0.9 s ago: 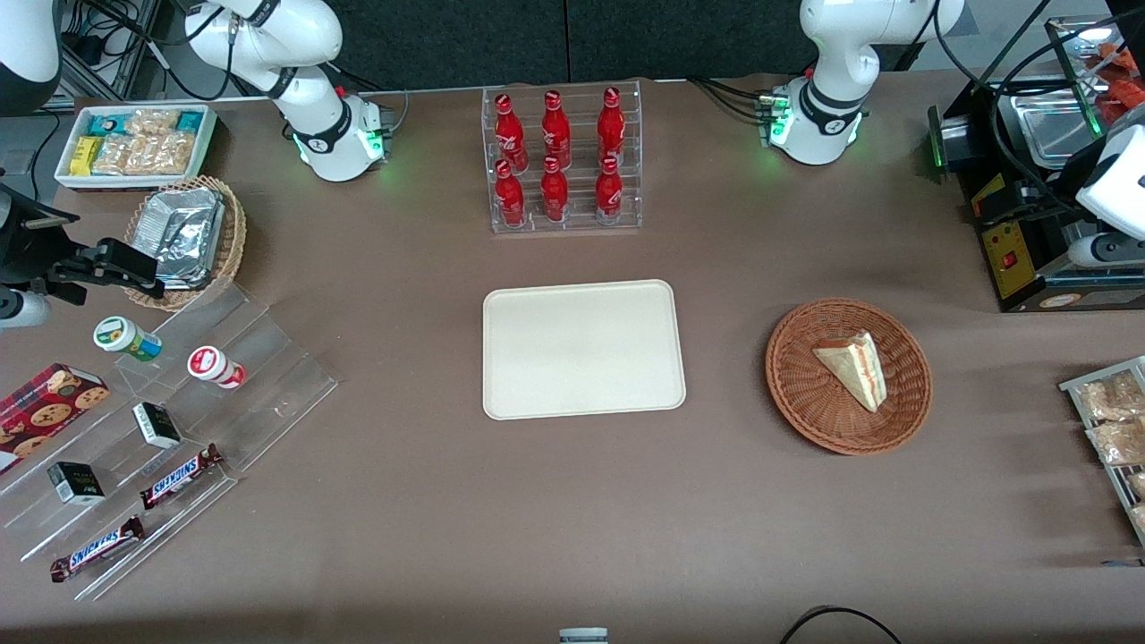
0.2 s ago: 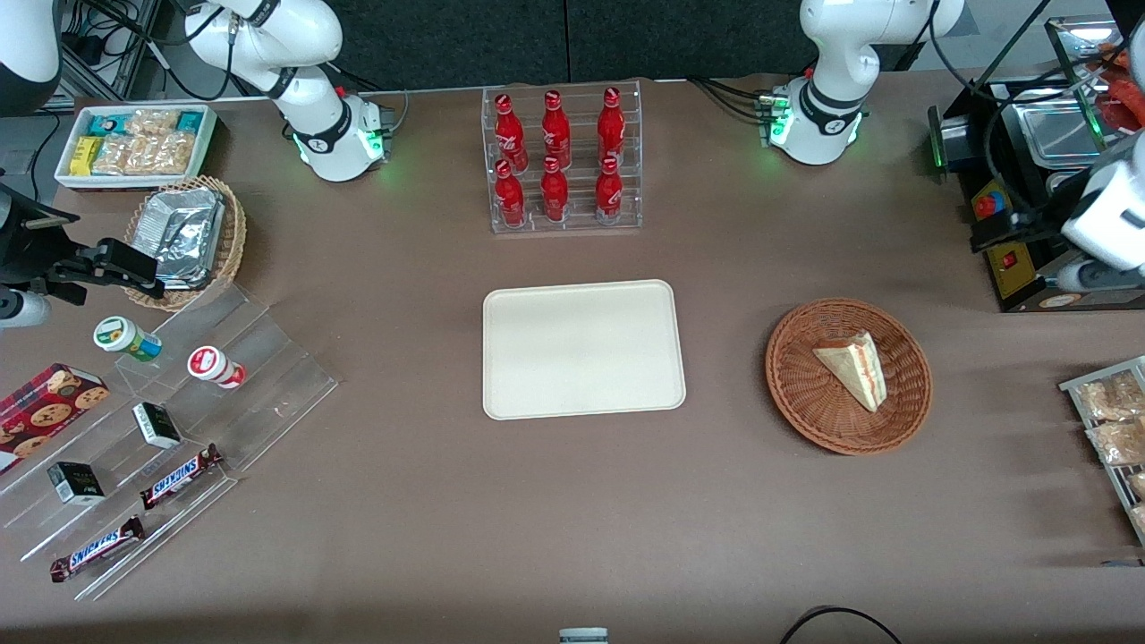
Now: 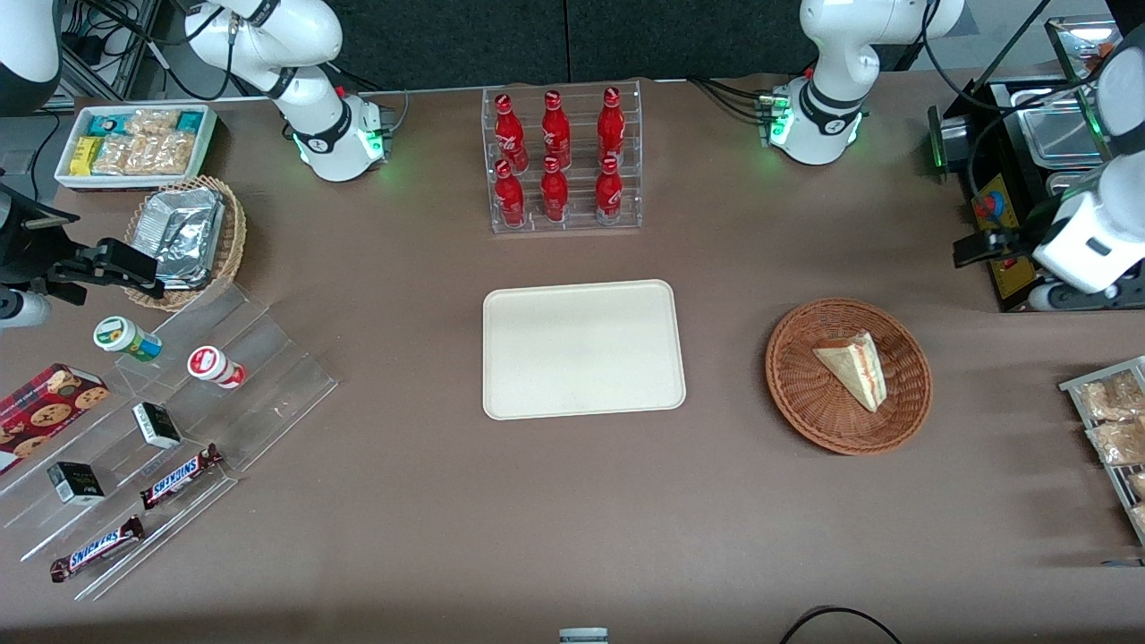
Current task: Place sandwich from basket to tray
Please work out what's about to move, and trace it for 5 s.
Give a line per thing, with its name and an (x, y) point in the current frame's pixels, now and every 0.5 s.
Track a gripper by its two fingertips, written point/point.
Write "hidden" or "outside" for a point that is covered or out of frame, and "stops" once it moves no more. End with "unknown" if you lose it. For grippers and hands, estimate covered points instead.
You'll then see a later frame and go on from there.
triangular sandwich: (853, 368) (853, 368) (853, 368) (853, 368) (853, 368) (853, 368) (853, 368) (854, 367) (823, 361) (744, 353) (654, 349)
gripper: (958, 262)/(1025, 256) (920, 302)/(979, 295) (879, 337)/(931, 319) (853, 356)/(898, 333) (848, 359)/(891, 336) (841, 366)/(880, 341) (846, 361)/(865, 348) (854, 353)/(860, 349) (833, 343)/(840, 340) (742, 324)/(750, 322) (647, 325)/(655, 325)

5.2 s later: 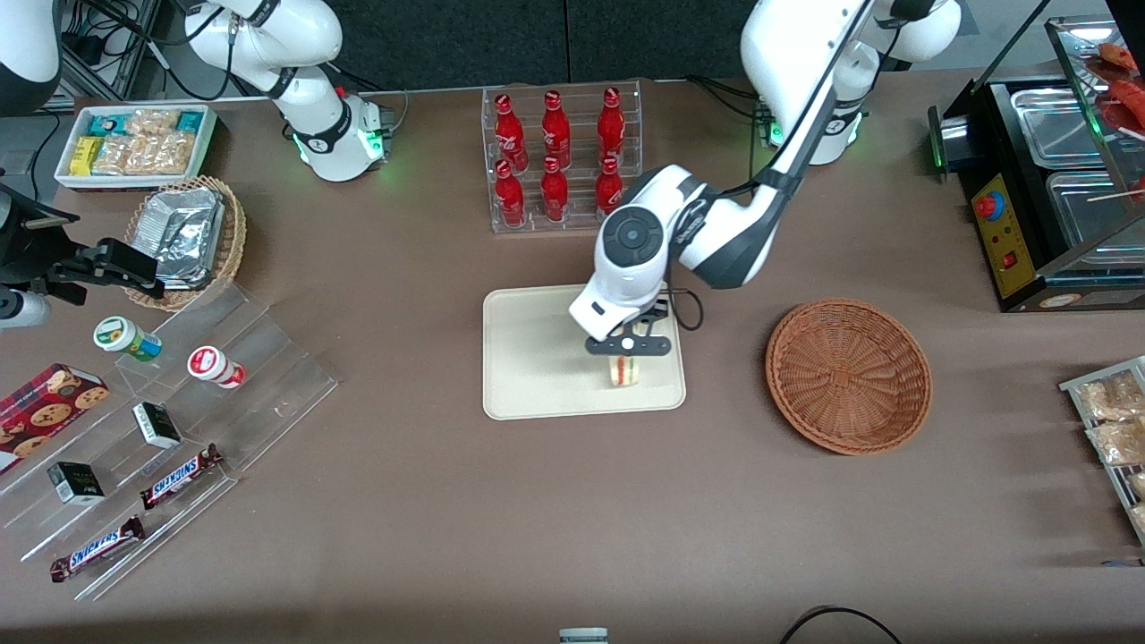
triangular sandwich: (623, 349) (595, 345) (590, 345) stops
gripper: (623, 325)/(630, 325) (592, 325)/(599, 324) (583, 325)/(590, 325) (576, 327)/(596, 326) (558, 329)/(605, 328) (595, 345)/(646, 340) (648, 362)/(701, 357) (718, 348)/(774, 348) (814, 326)/(874, 327) (893, 288)/(959, 291) (924, 247)/(996, 249)

